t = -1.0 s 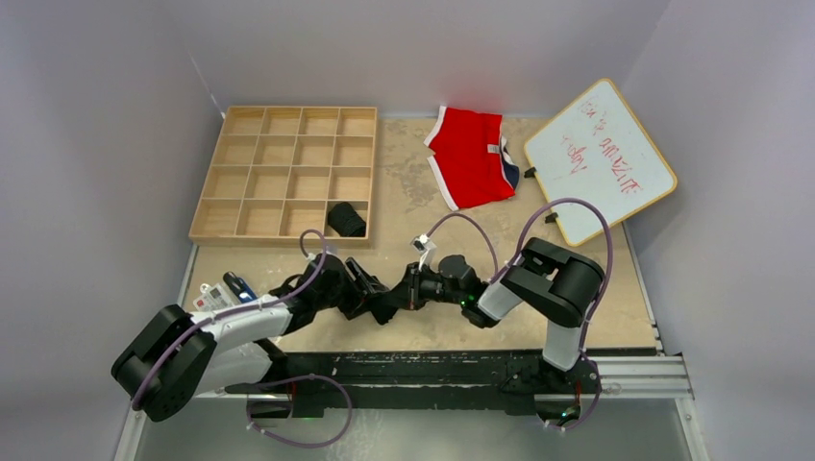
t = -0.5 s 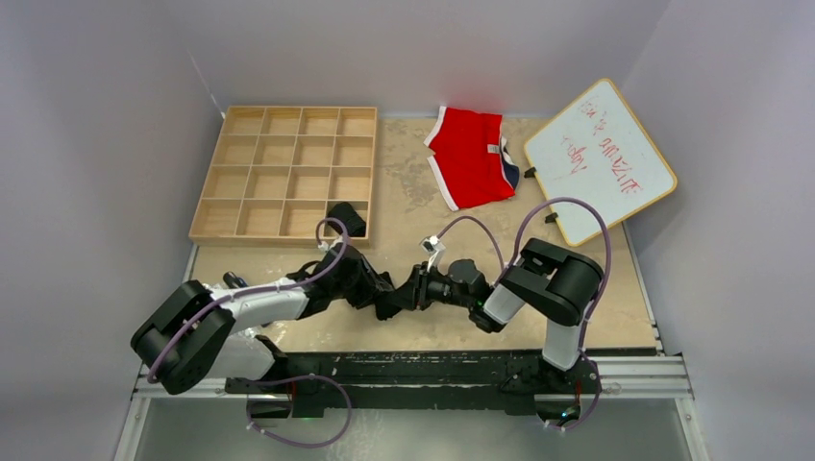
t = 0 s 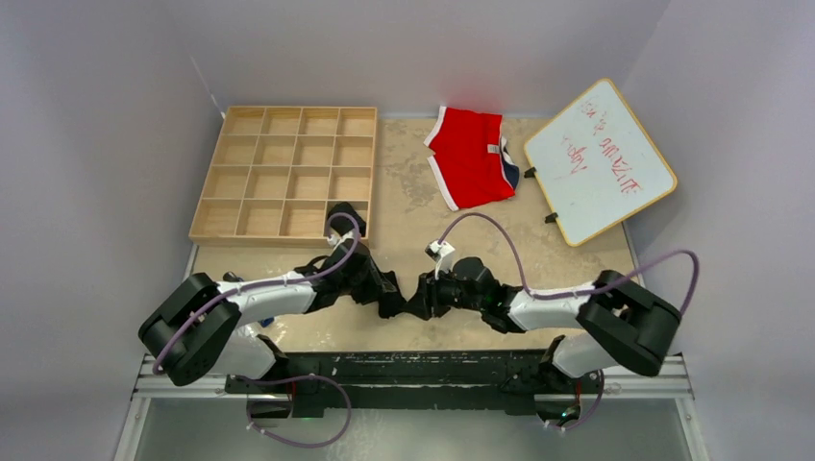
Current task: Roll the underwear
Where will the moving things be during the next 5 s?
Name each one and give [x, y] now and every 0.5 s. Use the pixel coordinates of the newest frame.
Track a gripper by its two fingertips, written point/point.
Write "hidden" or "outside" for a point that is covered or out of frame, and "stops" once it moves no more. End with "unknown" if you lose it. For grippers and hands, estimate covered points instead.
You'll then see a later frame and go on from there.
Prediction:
black rolled underwear: [390, 295] [367, 278] [328, 237] [304, 213] stops
robot's left gripper: [385, 293]/[392, 289] [367, 270]/[373, 267] [322, 208]/[328, 204] [302, 211]/[307, 206] [303, 215]/[307, 209] [304, 221]/[309, 215] [302, 224]/[310, 214] [294, 228]/[309, 210] [288, 206]/[303, 190] [293, 204]/[306, 192] [292, 196]/[307, 182]
robot's right gripper: [404, 306]/[413, 300] [429, 288]/[447, 280] [430, 287]/[451, 279] [429, 289]/[455, 279] [430, 291]/[458, 282] [430, 293]/[457, 283] [430, 292]/[457, 283] [429, 291]/[457, 281] [430, 292]/[457, 283] [430, 293]/[457, 284] [433, 276]/[466, 268]

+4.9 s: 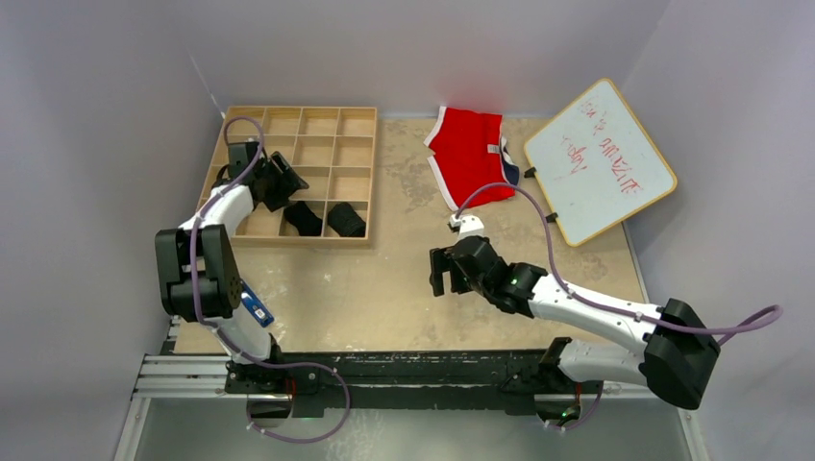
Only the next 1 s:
robot's left gripper: [291, 199]/[307, 185] [301, 207]/[316, 194] [267, 145]/[295, 125]
robot's right gripper: [432, 278]/[465, 269] [438, 272]/[471, 264] [482, 187]/[518, 187]

